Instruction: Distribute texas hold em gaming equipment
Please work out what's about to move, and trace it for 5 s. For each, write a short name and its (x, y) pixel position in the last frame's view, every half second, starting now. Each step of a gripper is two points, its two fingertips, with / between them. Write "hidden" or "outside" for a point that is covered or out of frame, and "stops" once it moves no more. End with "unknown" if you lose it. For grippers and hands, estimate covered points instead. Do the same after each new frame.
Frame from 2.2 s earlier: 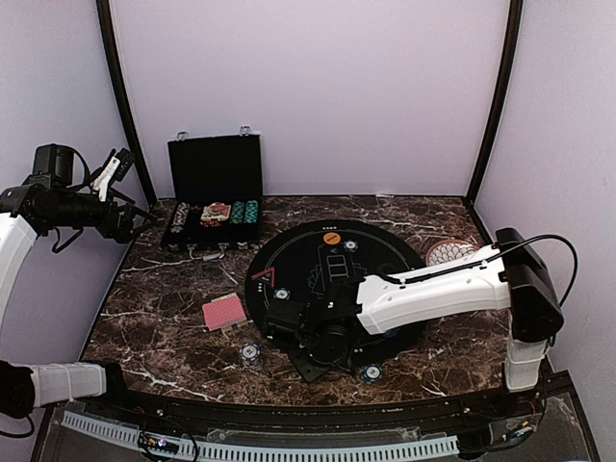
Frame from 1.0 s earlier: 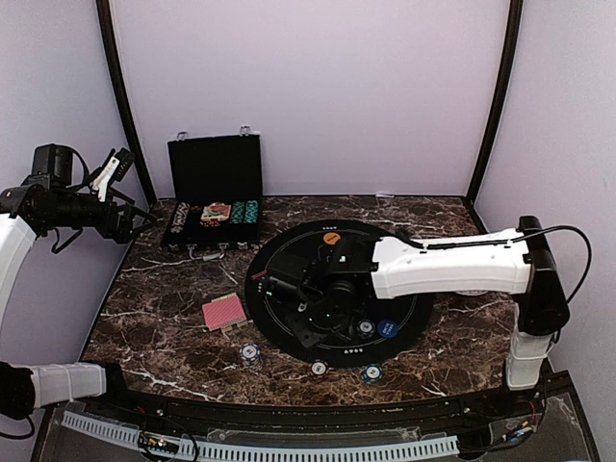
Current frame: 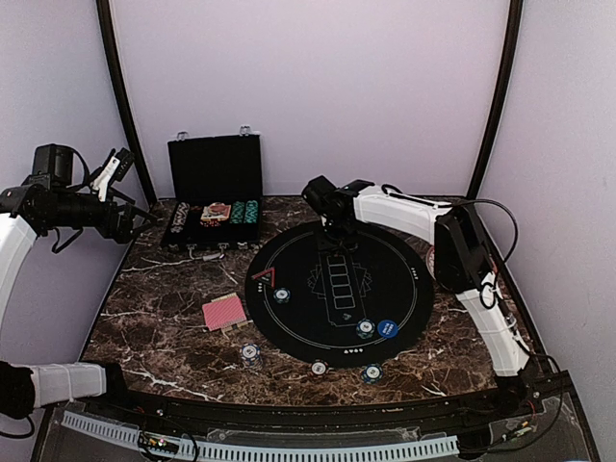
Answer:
right gripper: (321, 249)/(338, 247) (320, 249)/(338, 247) (320, 248)/(339, 246) (320, 247)/(340, 245) (312, 239)/(340, 235) (310, 278)/(341, 268) (303, 355)/(335, 340) (302, 384)/(332, 367) (308, 382)/(329, 368) (310, 379)/(328, 367) (311, 377)/(328, 366)

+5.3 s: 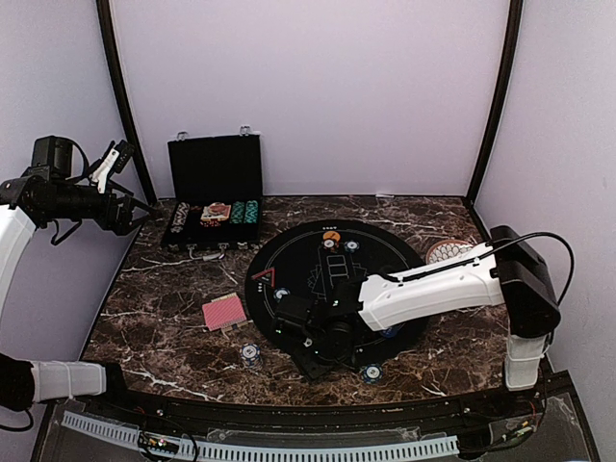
right gripper: (311, 375)/(327, 365) (311, 375)/(327, 364) (312, 374)/(327, 364) (312, 374)/(327, 364) (312, 373)/(327, 363) (312, 374)/(327, 363) (312, 374)/(327, 363) (312, 374)/(327, 364) (298, 359)/(313, 348) (279, 335)/(294, 324) (282, 321)/(299, 311)

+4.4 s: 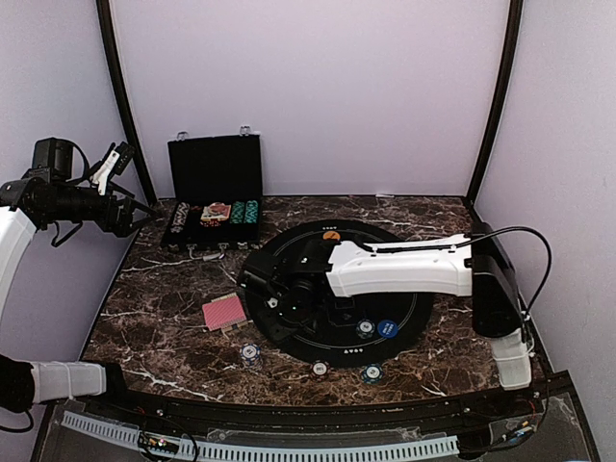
right gripper: (278, 338)/(294, 327) (281, 322)/(298, 312) (282, 318)/(302, 307) (287, 331)/(314, 317) (302, 363)/(329, 346) (302, 381)/(330, 363) (309, 381)/(328, 367) (312, 380)/(327, 368) (311, 379)/(327, 367) (315, 369)/(330, 358) (326, 348)/(342, 338)

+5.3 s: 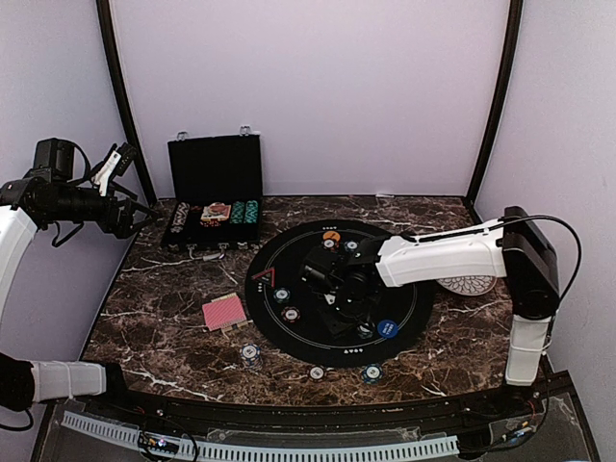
right gripper: (334, 335)/(350, 326) (335, 339)/(351, 330) (329, 338)/(352, 325) (276, 336)/(302, 320) (238, 345)/(264, 328) (238, 359)/(264, 342) (239, 365)/(263, 350) (241, 364)/(262, 350) stops

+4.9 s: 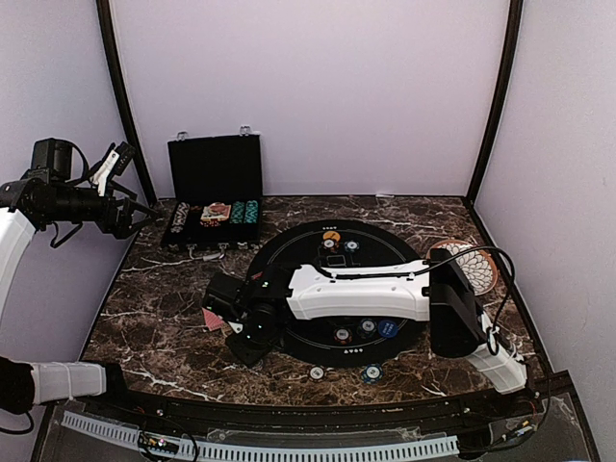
right gripper: (244, 363)/(260, 351) (245, 362)/(261, 351) (252, 342)/(267, 330) (274, 292)/(290, 283) (318, 237)/(335, 234) (352, 238)/(370, 238) (367, 242)/(384, 242) (364, 243)/(382, 243) (362, 234)/(387, 234) (329, 247)/(359, 241) (265, 316)/(293, 299)

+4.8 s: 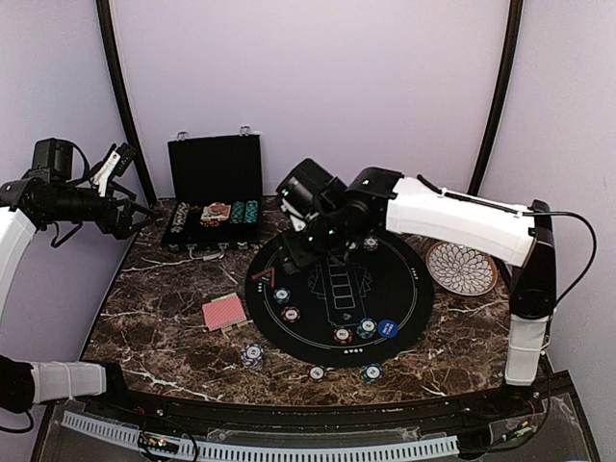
right gripper: (290, 272)/(319, 258) (233, 370)/(261, 351) (238, 372)/(266, 353) (238, 370)/(265, 352) (241, 368)/(262, 353) (243, 366)/(260, 353) (244, 362)/(260, 349) (244, 357)/(260, 345) (264, 321)/(280, 310) (288, 306)/(304, 296) (282, 313)/(298, 304)

